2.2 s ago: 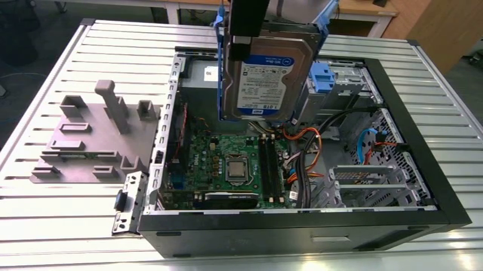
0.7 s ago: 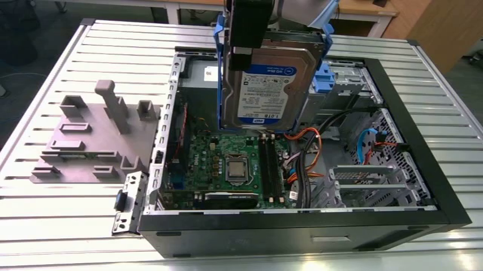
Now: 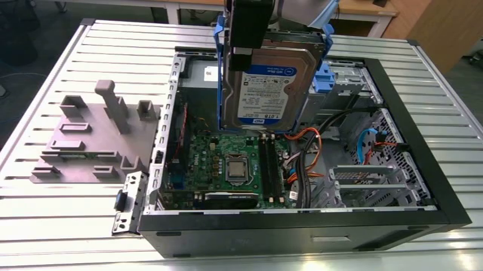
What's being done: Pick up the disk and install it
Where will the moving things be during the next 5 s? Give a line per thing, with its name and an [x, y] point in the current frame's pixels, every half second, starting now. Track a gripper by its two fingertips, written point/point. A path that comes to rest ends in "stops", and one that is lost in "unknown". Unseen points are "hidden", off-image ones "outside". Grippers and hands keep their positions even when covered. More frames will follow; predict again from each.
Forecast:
hard disk in blue caddy: [269, 81] [269, 81] [269, 84] [270, 87] [278, 91] [292, 93] [303, 94] [309, 95] [311, 97] stops
gripper: [238, 52]/[238, 67] [238, 52]/[238, 67] [238, 53]/[238, 68] [238, 58]/[238, 74] [244, 62]/[244, 79] [263, 65]/[265, 81] [277, 66]/[279, 83] [279, 67]/[282, 84] [279, 67]/[282, 84] [279, 68]/[282, 84] [280, 71]/[282, 88]

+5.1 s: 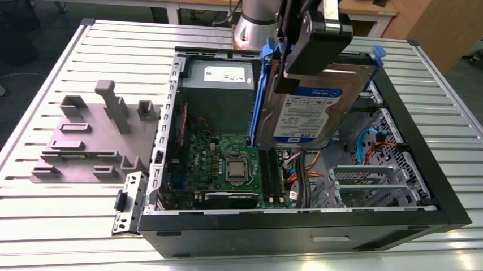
hard disk in blue caddy: [312, 99] [321, 103] [330, 106] [338, 109] [343, 114] [352, 117] [361, 120] [369, 123] [379, 125] [389, 127] [398, 128]
gripper: [280, 71]/[283, 88] [290, 73]/[294, 90] [306, 76]/[310, 93] [306, 84]/[311, 101] [314, 88]/[319, 106] [327, 91]/[333, 108] [332, 96]/[338, 114] [341, 99]/[347, 118] [355, 101]/[362, 120] [366, 103]/[374, 121] [377, 105]/[386, 123]

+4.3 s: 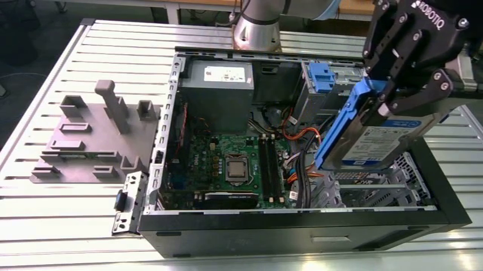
hard disk in blue caddy: [386, 126] [395, 128] [401, 130] [403, 134] [405, 137] [404, 140] [402, 143] [401, 145] [399, 148] [396, 151] [393, 154]
gripper: [361, 102]/[369, 120] [372, 104]/[381, 122] [381, 106]/[390, 124] [383, 111]/[392, 129] [387, 114]/[396, 132] [385, 117]/[394, 135] [384, 120]/[393, 138] [383, 123]/[392, 141] [381, 126]/[390, 144] [378, 130]/[386, 148] [374, 134]/[382, 152]

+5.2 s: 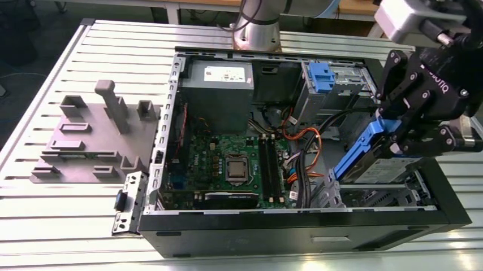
hard disk in blue caddy: [392, 156] [388, 159] [385, 162] [381, 165] [378, 168] [374, 171] [371, 174] [367, 178] [364, 182] stops
gripper: [373, 136]/[381, 154] [369, 142]/[376, 160] [366, 146]/[372, 164] [363, 150]/[369, 167] [360, 153]/[366, 170] [357, 157]/[363, 174] [356, 158]/[362, 174] [356, 157]/[362, 175] [356, 155]/[363, 177] [354, 157]/[362, 178] [355, 165]/[358, 174]

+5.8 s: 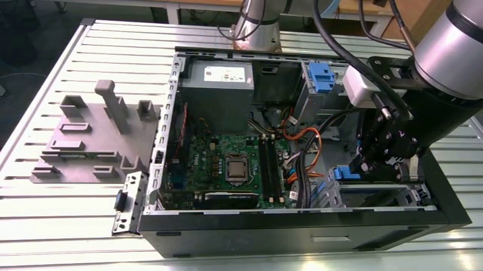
gripper: [356, 170]/[356, 170] [355, 170]/[356, 170] [355, 170]/[356, 170] [358, 170]/[359, 170] [360, 170]/[360, 170] [360, 170]/[360, 170] [362, 170]/[362, 171] [362, 170]/[362, 171] [362, 170]/[362, 171] [366, 170]/[366, 171] [376, 170]/[376, 171]

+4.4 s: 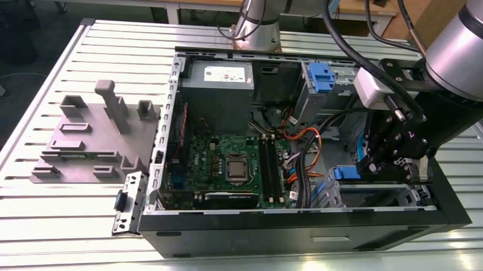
gripper: [364, 170]/[364, 171] [374, 170]/[375, 171] [379, 170]/[379, 170] [383, 166]/[383, 166] [387, 161]/[387, 162] [389, 159]/[389, 159] [395, 157]/[395, 157] [399, 156]/[399, 156] [402, 151]/[402, 151] stops

